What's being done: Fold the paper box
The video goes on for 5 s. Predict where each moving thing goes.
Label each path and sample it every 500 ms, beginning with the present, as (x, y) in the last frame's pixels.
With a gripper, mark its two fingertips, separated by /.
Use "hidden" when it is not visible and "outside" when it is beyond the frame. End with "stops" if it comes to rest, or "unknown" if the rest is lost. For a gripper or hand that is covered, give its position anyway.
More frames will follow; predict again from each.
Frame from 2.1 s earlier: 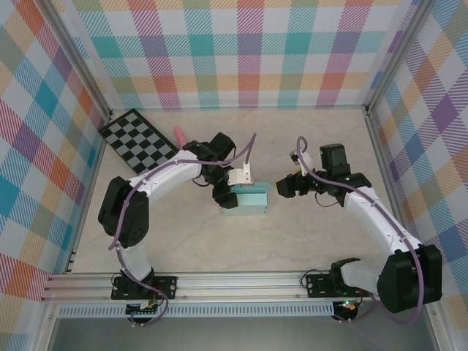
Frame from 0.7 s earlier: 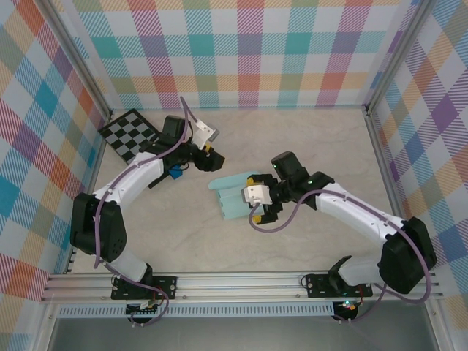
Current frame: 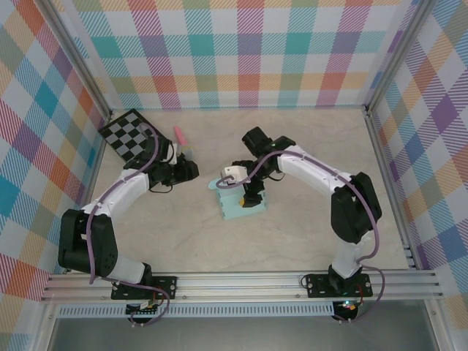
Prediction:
mint green paper box: (241, 197) (241, 197) (242, 198) (236, 180) (229, 173) (227, 172) (227, 172) (232, 174) (235, 176) (236, 178) (236, 182)
robot's left gripper: (182, 176)/(196, 172) (181, 188)/(194, 182) (182, 186)/(195, 180) (187, 180)/(199, 173) (188, 169)/(200, 163) (176, 160)/(188, 153) (180, 138)/(191, 128) (205, 160)/(214, 147) (211, 173)/(220, 160) (216, 172)/(223, 162) (215, 178)/(222, 171)
robot's right gripper: (241, 203)/(233, 180) (238, 202)/(234, 188) (242, 207)/(238, 196) (243, 208)/(240, 198) (235, 195)/(233, 185) (237, 200)/(237, 183) (275, 130)/(294, 129) (257, 151)/(265, 168) (250, 152)/(255, 167) (250, 156)/(255, 168) (254, 167)/(261, 176)

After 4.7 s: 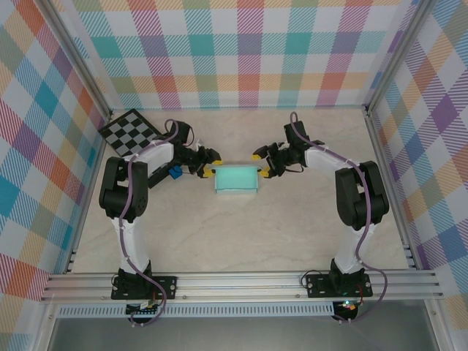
mint green paper box: (236, 179) (236, 184) (237, 189) (237, 192) (241, 193) (243, 195) (244, 195) (243, 192) (243, 190) (255, 172) (262, 168)
robot's left gripper: (217, 172)/(223, 164) (213, 179)/(220, 173) (216, 181)/(225, 179) (214, 186)/(224, 183) (222, 186)/(228, 183) (223, 186)/(227, 183) (224, 185)/(226, 183) (223, 185)/(224, 183) (223, 185)/(224, 183) (212, 163)/(221, 160) (232, 159)/(240, 187)
robot's right gripper: (252, 160)/(257, 171) (257, 170)/(265, 179) (262, 168)/(276, 177) (255, 171)/(267, 181) (255, 175)/(267, 186) (262, 177)/(272, 188) (261, 178)/(270, 188) (261, 178)/(269, 189) (250, 180)/(256, 189) (260, 165)/(264, 174) (274, 162)/(276, 172)

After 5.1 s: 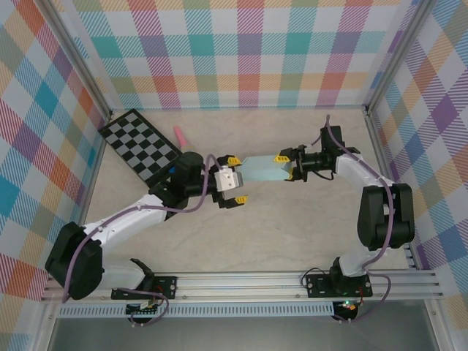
mint green paper box: (263, 168) (265, 172) (263, 174) (257, 184) (246, 199) (245, 198) (244, 198) (244, 197) (244, 196) (244, 196) (237, 185)
robot's left gripper: (240, 165)/(246, 194) (245, 167)/(249, 187) (247, 171)/(249, 182) (234, 183)/(236, 193) (229, 195)/(229, 205) (229, 195)/(230, 205) (229, 194)/(230, 204) (230, 194)/(231, 204) (229, 193)/(231, 203) (230, 191)/(234, 203) (223, 166)/(234, 179)
robot's right gripper: (274, 161)/(276, 172) (274, 164)/(276, 175) (270, 165)/(272, 176) (278, 166)/(284, 183) (274, 187)/(283, 183) (266, 186)/(272, 181) (264, 190)/(270, 187) (261, 187)/(266, 186) (260, 183)/(263, 183) (261, 181)/(262, 181) (263, 185)/(263, 184)

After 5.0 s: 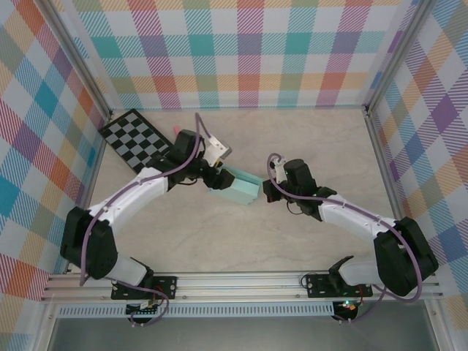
mint green paper box: (237, 185) (239, 195) (239, 193) (239, 193) (238, 191) (237, 189) (240, 189) (245, 191) (248, 193) stops
robot's left gripper: (223, 166)/(234, 178) (214, 174)/(225, 188) (200, 165)/(216, 184) (206, 180)/(216, 200) (214, 179)/(222, 201) (225, 177)/(231, 197) (230, 181)/(233, 193) (235, 185)/(238, 197) (238, 189)/(241, 202) stops
robot's right gripper: (263, 185)/(263, 184) (264, 185)/(264, 185) (264, 184)/(264, 184) (264, 184)/(264, 184) (263, 185)/(263, 185) (261, 183)/(261, 183) (259, 182)/(263, 180) (270, 171)/(283, 171) (268, 167)/(278, 175) (261, 171)/(269, 179) (260, 174)/(268, 183)

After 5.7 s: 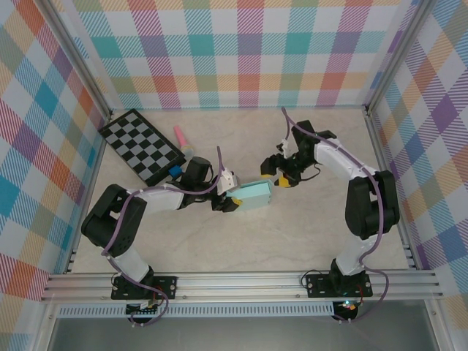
mint green paper box: (249, 195) (251, 195) (251, 196) (254, 195) (257, 195) (259, 197) (262, 199) (267, 199) (270, 198) stops
robot's left gripper: (239, 191)/(241, 203) (239, 192)/(241, 204) (238, 192)/(240, 205) (241, 190)/(244, 204) (246, 188)/(250, 201) (251, 192)/(254, 205) (254, 192)/(256, 206) (257, 194)/(260, 207) (260, 194)/(262, 204) stops
robot's right gripper: (261, 177)/(274, 184) (260, 179)/(270, 184) (259, 179)/(271, 183) (262, 180)/(271, 184) (276, 178)/(290, 179) (274, 197)/(275, 173) (265, 192)/(263, 181) (272, 188)/(271, 186) (273, 188)/(274, 178) (309, 147)/(317, 148) (291, 163)/(298, 172)

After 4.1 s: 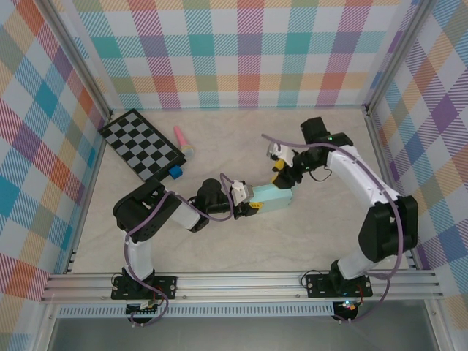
robot's right gripper: (272, 182)/(274, 171) (308, 154)/(317, 159) (289, 166)/(295, 175) (288, 172)/(294, 181) (288, 176)/(294, 184) (287, 178)/(293, 184) (286, 179)/(292, 185) (286, 183)/(290, 187) (285, 175)/(296, 180) (280, 192)/(284, 171) (279, 201)/(276, 182)

